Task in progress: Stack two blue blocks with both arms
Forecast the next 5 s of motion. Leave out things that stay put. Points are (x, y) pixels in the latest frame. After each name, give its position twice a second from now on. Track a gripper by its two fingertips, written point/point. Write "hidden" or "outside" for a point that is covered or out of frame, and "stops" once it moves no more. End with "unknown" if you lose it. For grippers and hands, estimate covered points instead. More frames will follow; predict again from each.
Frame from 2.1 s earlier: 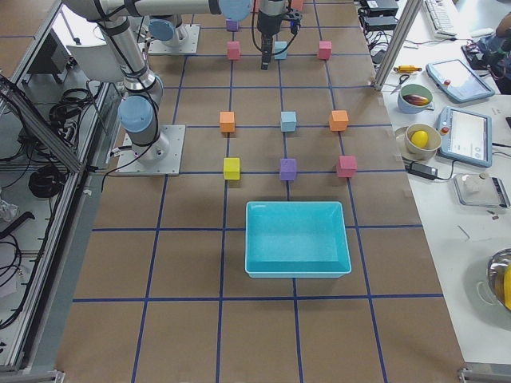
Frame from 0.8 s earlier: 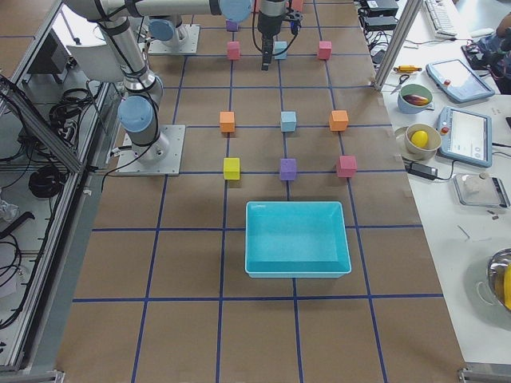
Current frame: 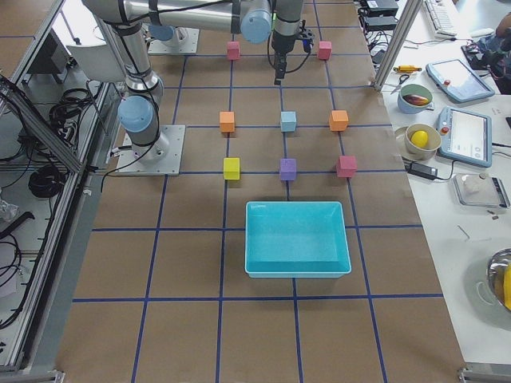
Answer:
light blue block: (288, 121) (288, 121) (288, 121) (288, 121) (290, 114) (294, 104) (296, 95) (294, 88) (292, 82) stops
robot's right gripper: (276, 67)/(277, 83) (291, 90)/(292, 106) (291, 107)/(293, 122) (286, 112)/(289, 127) (285, 114)/(287, 127) (289, 109)/(289, 118) (293, 85)/(294, 94) (292, 76)/(292, 85) (290, 77)/(290, 86) (288, 77)/(288, 85) (293, 69)/(293, 83)

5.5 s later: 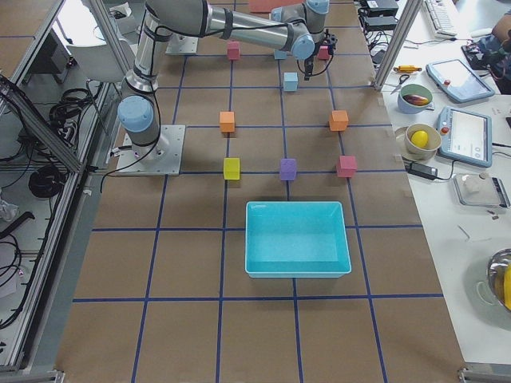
light blue block: (280, 50) (280, 50) (280, 50) (283, 49) (287, 47) (295, 50) (302, 57) (296, 65) (292, 70) stops
robot's left gripper: outside (286, 15)/(287, 26) (281, 33)/(282, 44) (277, 41)/(278, 51) (279, 44)/(280, 50) (292, 42)/(293, 47) (297, 56)/(298, 62) (291, 65)/(292, 71) (288, 66)/(287, 72) stops
robot's right gripper: (307, 64)/(307, 79) (302, 65)/(302, 80) (283, 62)/(285, 78) (272, 54)/(274, 70) stops

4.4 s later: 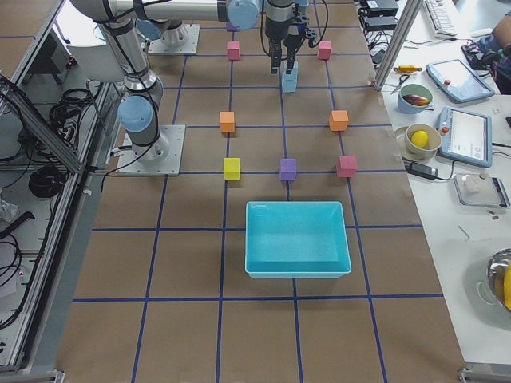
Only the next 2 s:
robot's left gripper: (286, 66)/(286, 72) (286, 66)/(286, 73) (295, 43)/(296, 54) (298, 6)/(298, 16) outside

